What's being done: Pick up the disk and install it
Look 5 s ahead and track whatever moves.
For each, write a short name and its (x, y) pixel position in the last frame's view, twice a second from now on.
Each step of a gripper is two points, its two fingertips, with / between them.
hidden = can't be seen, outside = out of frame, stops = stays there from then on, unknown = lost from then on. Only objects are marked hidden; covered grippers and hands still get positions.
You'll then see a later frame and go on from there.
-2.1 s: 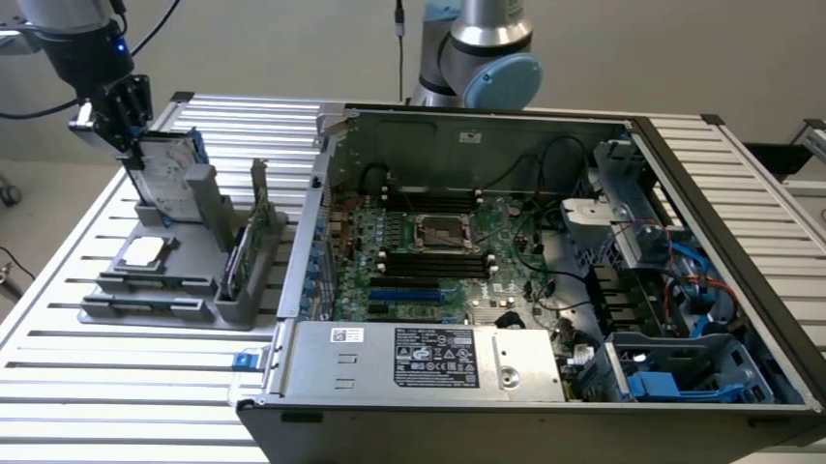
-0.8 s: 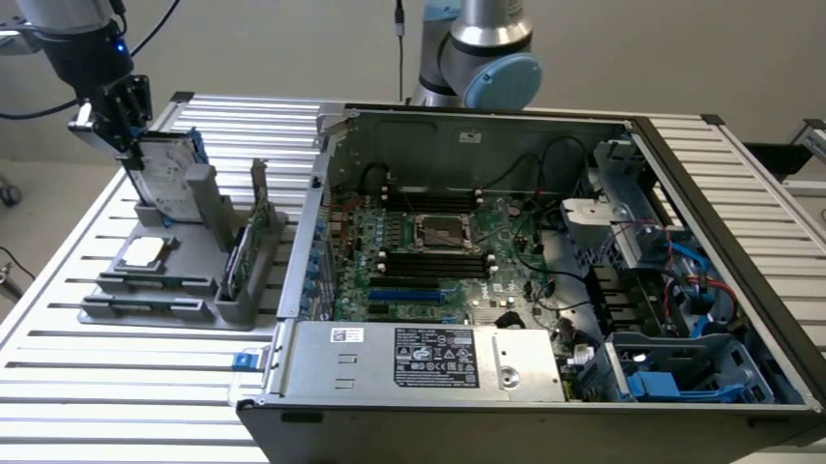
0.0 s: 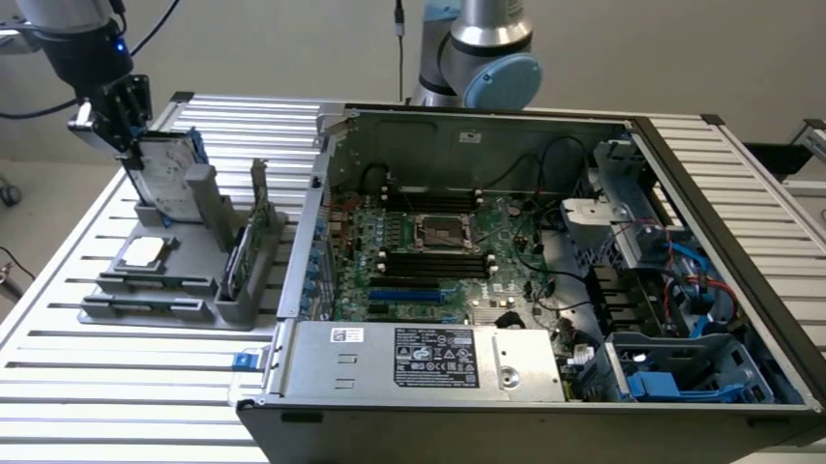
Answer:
hard disk in blue caddy: (176, 179) (170, 170) (165, 160) (160, 151) (155, 141) (152, 127) (152, 111) (156, 96) (161, 79) (170, 63) (181, 48)
gripper: (146, 160)/(139, 170) (145, 157)/(138, 167) (142, 151)/(134, 161) (136, 140)/(128, 150) (129, 125)/(121, 135) (123, 110)/(114, 120) (121, 93)/(112, 103) (125, 76)/(115, 86) (131, 58)/(121, 68) (138, 40)/(129, 49) (149, 21)/(139, 30)

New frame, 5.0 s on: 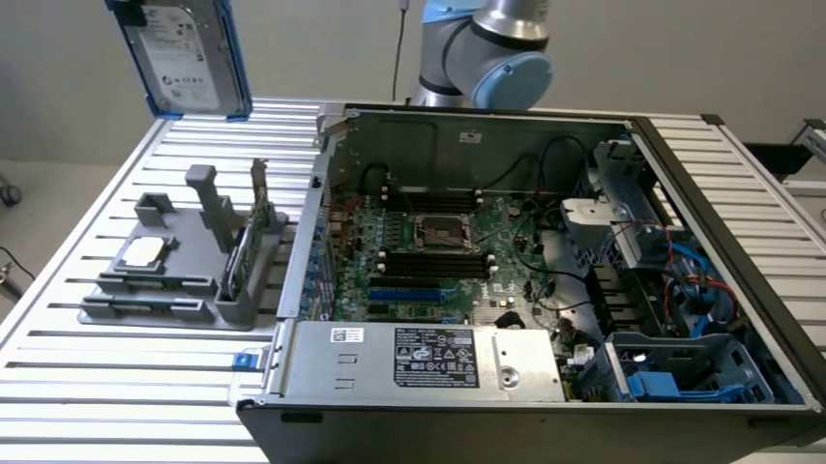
hard disk in blue caddy: (181, 48) (196, 35) (212, 24) (231, 24) (251, 26) (272, 32) (295, 36) (320, 39) (346, 42) (372, 45) (398, 48)
gripper: (149, 21)/(139, 30) (160, 1)/(150, 10) outside outside outside/(208, 1) outside/(229, 6) (260, 2)/(253, 11) (284, 5)/(279, 15) (310, 8)/(306, 18) (336, 11)/(333, 21) (361, 14)/(360, 24)

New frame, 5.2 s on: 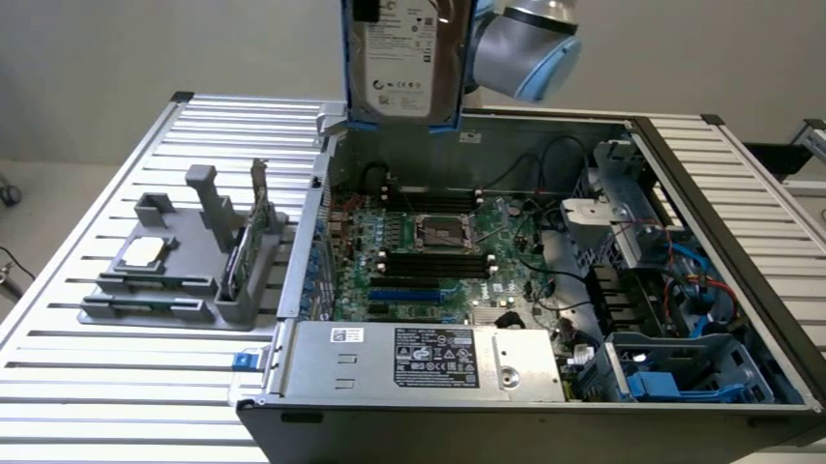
hard disk in blue caddy: (408, 49) (430, 53) (453, 57) (475, 60) (493, 65) (507, 71) (519, 76) (531, 82) (543, 87) (553, 93) (563, 97)
gripper: (372, 16)/(371, 26) (398, 19)/(398, 30) (423, 23)/(424, 34) (440, 28)/(442, 40) (453, 34)/(456, 45) (468, 39)/(471, 51) (479, 46)/(483, 58) (488, 52)/(493, 65) (497, 59)/(502, 73) (506, 65)/(511, 80) (515, 72)/(521, 88)

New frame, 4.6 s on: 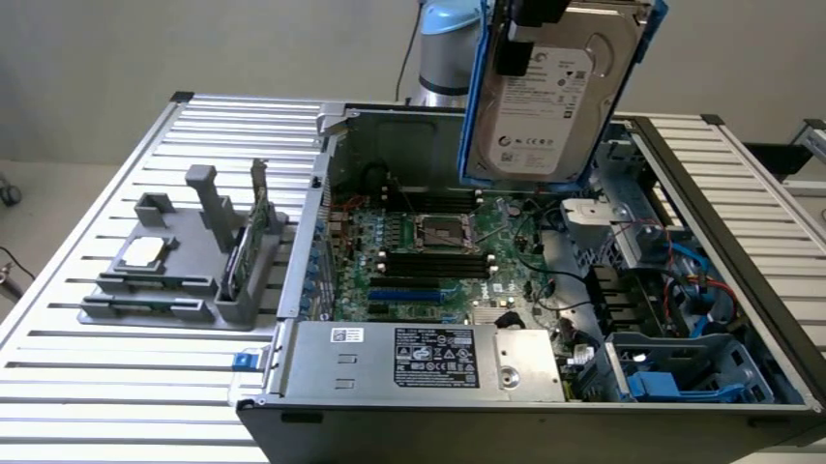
hard disk in blue caddy: (555, 94) (566, 98) (580, 104) (596, 110) (613, 116) (632, 122) (652, 128) (672, 135) (693, 145) (711, 154) (728, 164)
gripper: (508, 67)/(513, 82) (517, 73)/(523, 89) (530, 79)/(536, 96) (546, 85)/(553, 102) (562, 90)/(571, 109) (579, 96)/(589, 115) (598, 103)/(609, 122) (618, 110)/(631, 130) (636, 118)/(650, 139) (655, 127)/(669, 149) (673, 136)/(689, 159)

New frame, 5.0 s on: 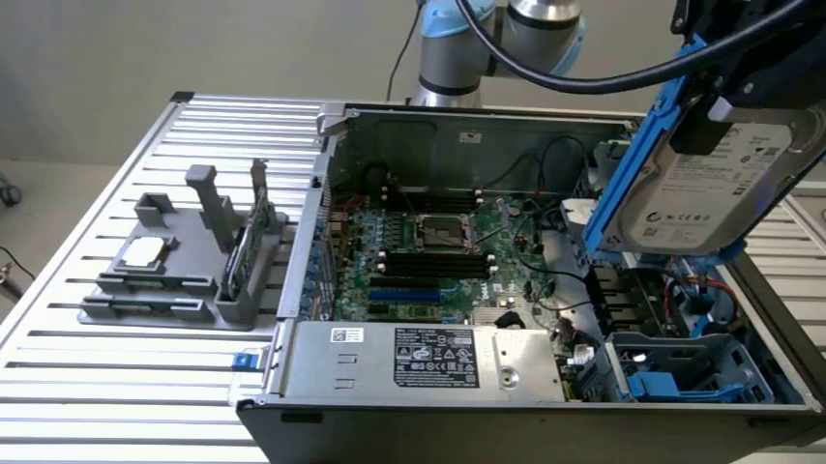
hard disk in blue caddy: (728, 164) (744, 174) (757, 185) (763, 201) (768, 217) (774, 233) (776, 248) (766, 258) (758, 267) (749, 276) (742, 282)
gripper: (673, 136)/(689, 159) (690, 143)/(708, 168) (709, 151)/(727, 177) (729, 162)/(749, 189) (747, 181)/(769, 210) (750, 204)/(772, 234) (746, 216)/(767, 246) (739, 227)/(759, 257) (734, 236)/(753, 266) (727, 246)/(746, 275) (721, 253)/(739, 282)

